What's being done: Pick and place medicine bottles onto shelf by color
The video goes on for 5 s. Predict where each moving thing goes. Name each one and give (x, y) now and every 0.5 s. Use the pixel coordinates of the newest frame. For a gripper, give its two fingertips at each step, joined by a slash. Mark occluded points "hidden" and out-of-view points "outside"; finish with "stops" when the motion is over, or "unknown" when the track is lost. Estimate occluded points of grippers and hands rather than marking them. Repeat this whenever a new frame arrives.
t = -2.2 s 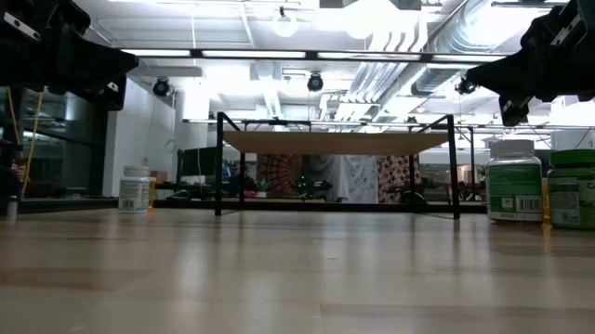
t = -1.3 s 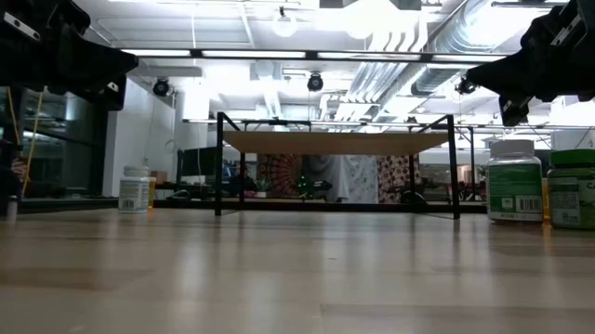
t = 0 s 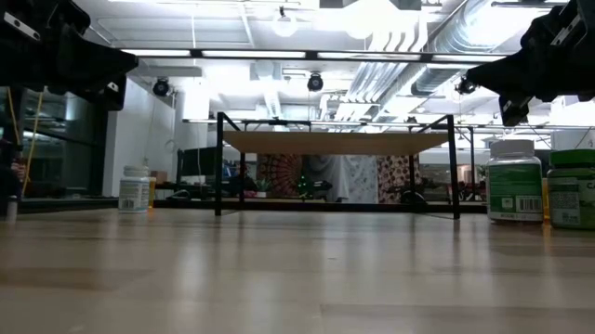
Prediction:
white-capped bottle with green label: (515, 182) (515, 182) (515, 182) (515, 182) (515, 182) (515, 182) (515, 182) (517, 182) (511, 177) (468, 134) (413, 72)
robot's right gripper: (465, 79)/(465, 79) (465, 76)/(465, 76) (460, 23)/(459, 28) (496, 78)/(509, 92) (500, 108)/(520, 114) (501, 134)/(524, 136) (500, 152)/(521, 150) (505, 154)/(522, 152) (510, 153)/(524, 152) (465, 103)/(477, 112) (420, 20)/(427, 39)

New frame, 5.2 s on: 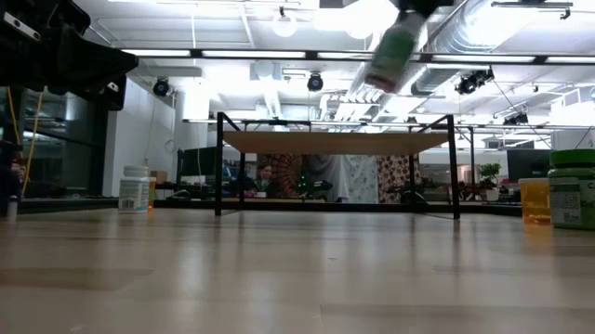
white-capped bottle with green label: (395, 52) (362, 90) (379, 97) (400, 111) stops
robot's right gripper: (396, 24)/(406, 35) (364, 67)/(380, 72) (378, 73)/(395, 76) (398, 92)/(415, 93) stops

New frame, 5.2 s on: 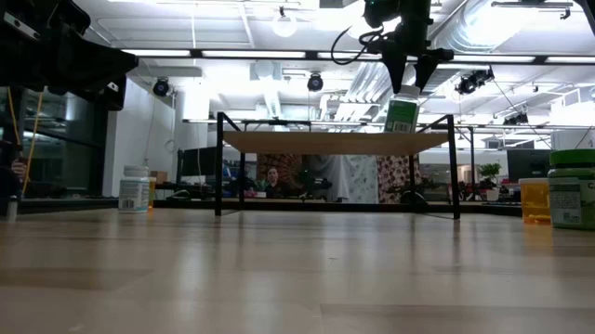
robot's right gripper: (397, 94)/(416, 96) (395, 93)/(418, 96) (396, 81)/(418, 87) (420, 25)/(432, 42) outside outside outside/(424, 6) (438, 6)/(422, 43) (461, 72)/(462, 106) (546, 129)/(566, 131) (554, 148)/(579, 139)

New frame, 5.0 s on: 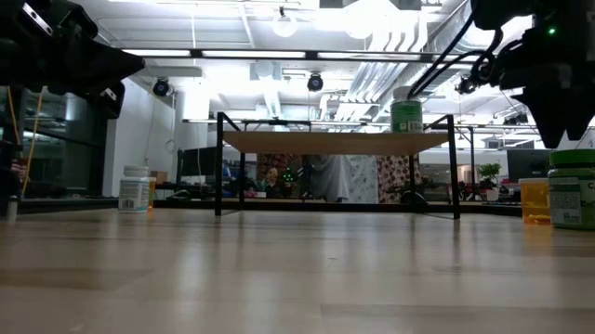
green bottle with green cap: (575, 189) (575, 189) (575, 189) (575, 189) (575, 189) (575, 189) (572, 189) (550, 157) (459, 104) (357, 69) (363, 97)
robot's right gripper: (554, 148)/(579, 139) (552, 157)/(576, 148) (556, 157)/(579, 150) (550, 156)/(576, 152) (548, 157)/(578, 152) (561, 163)/(593, 154) (557, 171)/(584, 167) (567, 151)/(583, 153) (434, 20)/(444, 37) (349, 61)/(362, 67) (359, 85)/(374, 88)

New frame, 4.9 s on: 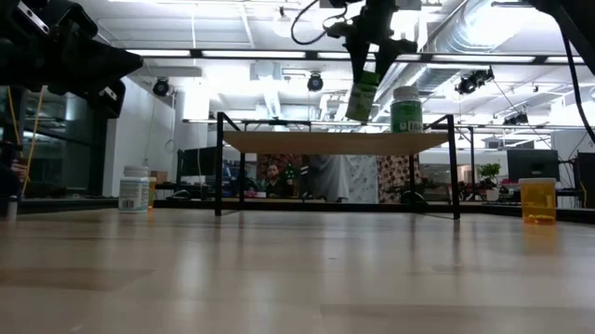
green bottle with green cap: (363, 96) (363, 99) (363, 114) (369, 114) (374, 114) (376, 114) (375, 114) (374, 113) (373, 114) stops
robot's right gripper: (358, 83)/(373, 86) (357, 87)/(374, 91) (357, 100)/(374, 103) (367, 105)/(384, 108) (369, 101)/(387, 104) (368, 100)/(385, 103) (368, 100)/(385, 103) (368, 100)/(385, 103) (366, 99)/(386, 103) (362, 92)/(382, 99) (386, 40)/(398, 51)

